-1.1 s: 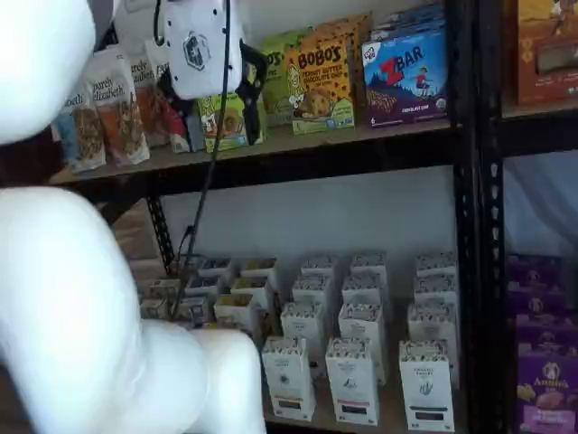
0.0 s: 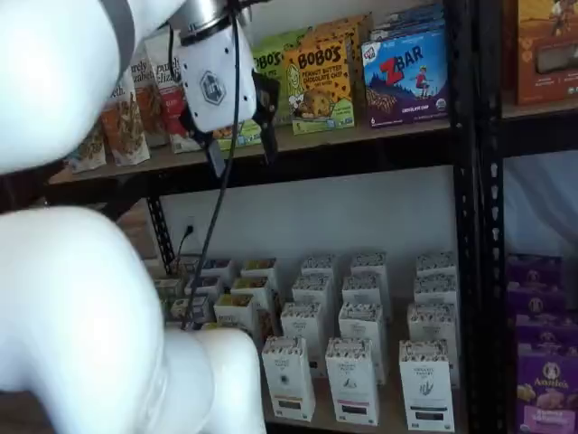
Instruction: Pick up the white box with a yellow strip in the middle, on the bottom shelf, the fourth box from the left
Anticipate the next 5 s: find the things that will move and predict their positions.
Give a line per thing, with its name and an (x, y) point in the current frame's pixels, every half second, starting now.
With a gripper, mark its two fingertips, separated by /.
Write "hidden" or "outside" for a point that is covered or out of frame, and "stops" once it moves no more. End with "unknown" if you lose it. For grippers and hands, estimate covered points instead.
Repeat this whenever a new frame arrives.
gripper: (222, 163)/(271, 150) (228, 192)/(274, 183) (237, 224)/(280, 219) (239, 246)/(282, 242) (243, 270)/(284, 268) (245, 287)/(285, 284) (246, 294)/(283, 292) (245, 302)/(282, 301) (250, 315)/(285, 314) (253, 321)/(287, 320) (256, 324)/(290, 324)

